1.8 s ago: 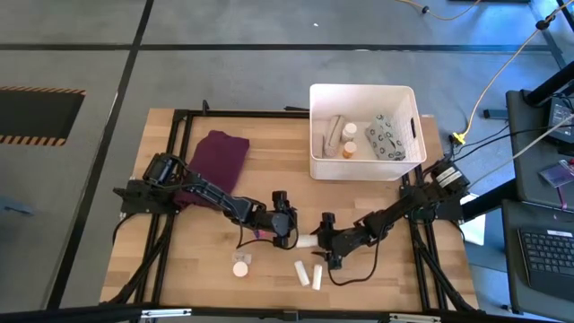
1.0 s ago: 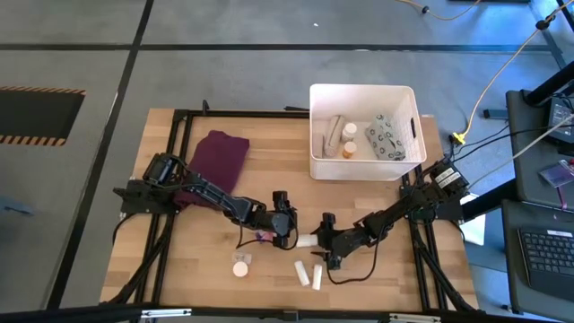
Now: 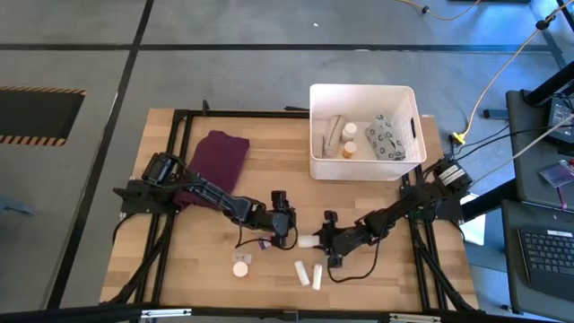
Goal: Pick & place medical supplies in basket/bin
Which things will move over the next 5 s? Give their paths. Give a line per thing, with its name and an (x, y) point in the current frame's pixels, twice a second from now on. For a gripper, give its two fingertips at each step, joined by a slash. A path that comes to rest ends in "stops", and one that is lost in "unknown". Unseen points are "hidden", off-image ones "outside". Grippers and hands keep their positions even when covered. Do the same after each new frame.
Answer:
white pill bottle: (309, 241) (327, 202) (346, 163) (361, 131) hidden hidden hidden hidden hidden (371, 154) (371, 155)
robot's left gripper: (295, 210)/(295, 225) (279, 193)/(280, 208) (265, 183)/(267, 198) stops
robot's right gripper: (313, 247)/(312, 237) (319, 231)/(319, 221) (343, 163)/(347, 152) (366, 142)/(371, 134) (362, 139)/(366, 132) (366, 144)/(373, 140) (378, 161)/(386, 157) (377, 162)/(384, 158) (375, 163)/(385, 157) (372, 157)/(383, 150) (361, 120)/(371, 112)

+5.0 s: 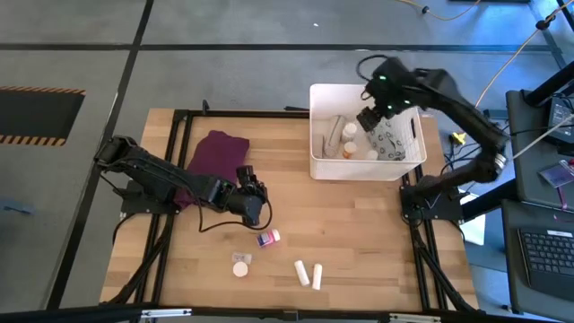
white gauze roll: (317, 276) (317, 276) (317, 277) (317, 277) (319, 278) (326, 260) (354, 189) (342, 129) hidden hidden (325, 142)
robot's right gripper: (361, 120)/(371, 112) (343, 180)/(345, 166) (323, 268)/(318, 252) (325, 278)/(316, 265) (325, 276)/(318, 267) (320, 261)/(319, 259) (336, 152)/(338, 150) (342, 122)/(345, 121) (336, 136)/(339, 135) (332, 141)/(339, 136) (326, 129)/(337, 122)

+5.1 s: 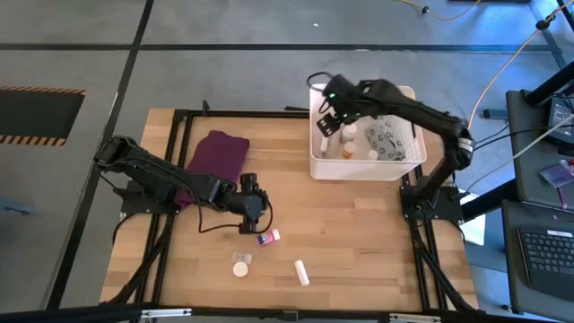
pink and purple bottle with white cap: (268, 237) (268, 237) (268, 237) (268, 237) (269, 235) (269, 233) (270, 231) (284, 214) (326, 155) (356, 133) hidden
robot's left gripper: (264, 198)/(264, 213) (265, 215)/(264, 231) (257, 228)/(257, 243) (253, 227)/(254, 242) (256, 222)/(257, 237) (256, 223)/(257, 238) (256, 223)/(257, 237) (251, 209)/(252, 224) (254, 201)/(255, 216) (259, 200)/(260, 216) (259, 200)/(260, 216)
robot's right gripper: (328, 124)/(339, 116) (323, 166)/(327, 151) (303, 229)/(301, 212) (282, 236)/(278, 221) (275, 238)/(271, 225) (276, 239)/(273, 226) (275, 237)/(273, 227) (287, 225)/(285, 215) (330, 165)/(334, 154) (365, 139)/(373, 133) (355, 139)/(361, 133)

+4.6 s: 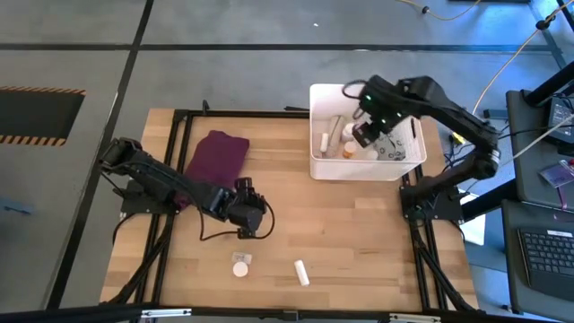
pink and purple bottle with white cap: (362, 128) hidden hidden hidden hidden hidden hidden (361, 156) stops
robot's left gripper: (259, 200)/(260, 215) (259, 202)/(260, 217) (259, 202)/(259, 217) (261, 200)/(262, 215) (262, 197)/(263, 212) (262, 197)/(262, 212) (262, 197)/(262, 212) (262, 196)/(262, 211) (261, 207)/(260, 223) stops
robot's right gripper: (363, 137)/(372, 132) (354, 141)/(359, 134) (359, 136)/(365, 129) (379, 157)/(384, 150) (370, 156)/(375, 149) (367, 161)/(372, 154) (365, 162)/(372, 153) (366, 157)/(373, 146) (351, 129)/(359, 117) (329, 199)/(329, 182) (307, 248)/(308, 234)

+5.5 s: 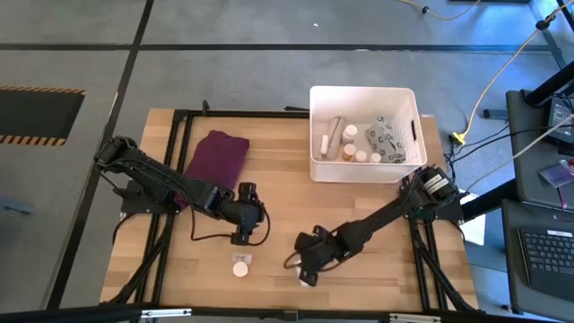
white gauze roll: (302, 273) hidden hidden hidden hidden hidden hidden (338, 152) stops
robot's left gripper: (261, 209)/(259, 225) (259, 212)/(258, 228) (259, 212)/(257, 227) (256, 211)/(254, 226) (256, 211)/(254, 226) (256, 211)/(254, 226) (255, 211)/(253, 226) (254, 211)/(252, 226) (255, 206)/(253, 222) (245, 205)/(244, 221) (243, 222)/(241, 238)
robot's right gripper: (298, 265)/(302, 254) (299, 272)/(305, 263) (306, 271)/(308, 265) (304, 259)/(304, 256) (323, 143)/(326, 141) (334, 112)/(336, 111) (323, 128)/(325, 127) (319, 131)/(327, 127) (323, 116)/(333, 109) (336, 206)/(334, 192) (328, 239)/(326, 225)

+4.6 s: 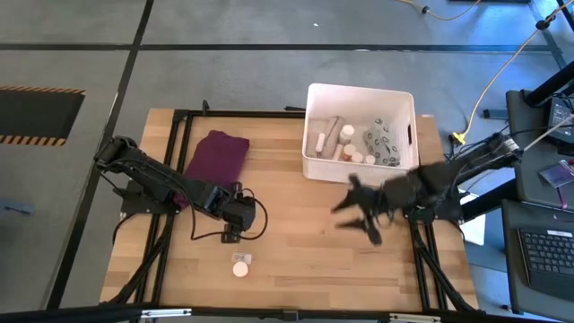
robot's left gripper: (243, 209)/(243, 224) (243, 223)/(242, 239) (251, 246)/(249, 263) (254, 257)/(250, 275) (254, 252)/(247, 274) (246, 262)/(236, 284) (251, 254)/(243, 277) (247, 264)/(244, 288) (239, 262)/(241, 286) (233, 267)/(238, 289) (234, 265)/(240, 284)
robot's right gripper: (335, 226)/(331, 211) (328, 237)/(325, 224) (327, 233)/(325, 220) (326, 230)/(324, 217) (326, 230)/(324, 217) (326, 230)/(324, 217) (326, 230)/(324, 217) (323, 233)/(321, 221) stops

